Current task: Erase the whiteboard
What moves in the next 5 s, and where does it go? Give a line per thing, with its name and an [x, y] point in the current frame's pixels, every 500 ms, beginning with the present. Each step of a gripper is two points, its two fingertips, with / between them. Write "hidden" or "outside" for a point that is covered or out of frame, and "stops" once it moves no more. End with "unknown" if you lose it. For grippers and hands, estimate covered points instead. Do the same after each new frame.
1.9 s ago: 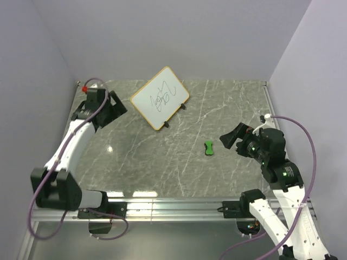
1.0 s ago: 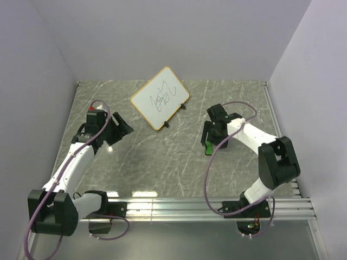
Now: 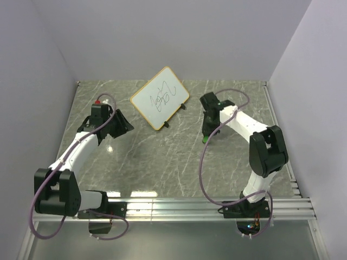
green eraser: [207, 136] [196, 113] [191, 108] [171, 100] [156, 101] [161, 107] [164, 108] [158, 95] [159, 90] [164, 90] [162, 84]
robot's left gripper: [126, 131]/[133, 127] [131, 104]/[139, 99] [138, 92]/[142, 89] [144, 90]/[144, 89] [146, 91]/[146, 91] [147, 92]/[147, 92] [147, 92]/[147, 92] [147, 93]/[147, 93] [147, 94]/[147, 94] [148, 94]/[148, 94] [151, 95]/[151, 95]
robot's right gripper: [206, 135]/[209, 136] [196, 112]/[198, 112] [190, 106]/[193, 107] [172, 98]/[174, 99] [153, 97]/[155, 99] [158, 101]/[160, 102] [166, 109]/[168, 110] [156, 90]/[158, 92] [168, 103]/[170, 104] [168, 95]/[170, 97] [161, 80]/[162, 82]

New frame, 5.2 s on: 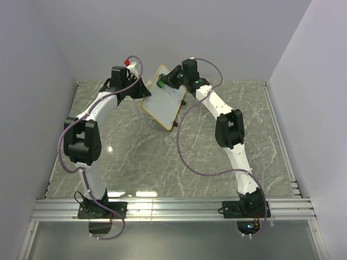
yellow-framed whiteboard: [164, 97] [162, 100] [162, 102] [162, 101] [162, 102] [164, 102] [164, 102] [164, 103] [166, 105] stops
green eraser: [161, 81] [170, 95] [171, 98] [165, 86] [161, 81] [181, 97] [177, 95] [177, 93] [211, 105] [211, 120] [211, 120]
robot's left gripper: [151, 95]/[151, 95] [150, 98]/[150, 98] [150, 100]/[150, 100] [150, 101]/[150, 101] [149, 103]/[150, 103] [152, 101]/[152, 101] [152, 101]/[152, 101] [150, 101]/[151, 101] [150, 108]/[155, 108] [144, 109]/[159, 108] [133, 98]/[150, 95]
robot's right gripper: [161, 80]/[163, 82] [170, 94]/[172, 96] [172, 99]/[173, 100] [164, 84]/[165, 86] [161, 80]/[162, 82] [182, 97]/[183, 99] [175, 93]/[176, 95] [175, 91]/[176, 93] [211, 105]/[213, 107] [207, 118]/[218, 125] [191, 99]/[205, 104]

